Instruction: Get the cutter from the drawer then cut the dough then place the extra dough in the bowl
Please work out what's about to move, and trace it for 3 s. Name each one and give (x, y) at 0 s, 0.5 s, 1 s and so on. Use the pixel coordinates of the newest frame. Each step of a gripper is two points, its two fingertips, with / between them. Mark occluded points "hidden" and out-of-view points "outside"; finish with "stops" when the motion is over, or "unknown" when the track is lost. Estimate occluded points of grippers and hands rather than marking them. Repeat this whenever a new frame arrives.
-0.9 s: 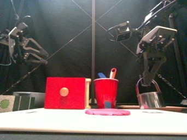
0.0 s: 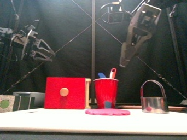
robot's left gripper: (50, 60)/(54, 53) (60, 58)/(62, 55) (68, 71)/(69, 70) (76, 80)/(76, 80) (74, 87)/(74, 86) (78, 88)/(77, 88) (78, 88)/(78, 88)
robot's right gripper: (120, 53)/(117, 62) (93, 61)/(93, 63) (78, 69)/(78, 69) (70, 78)/(70, 78) (62, 88)/(63, 89) (62, 90)/(63, 90) (64, 91)/(65, 91)

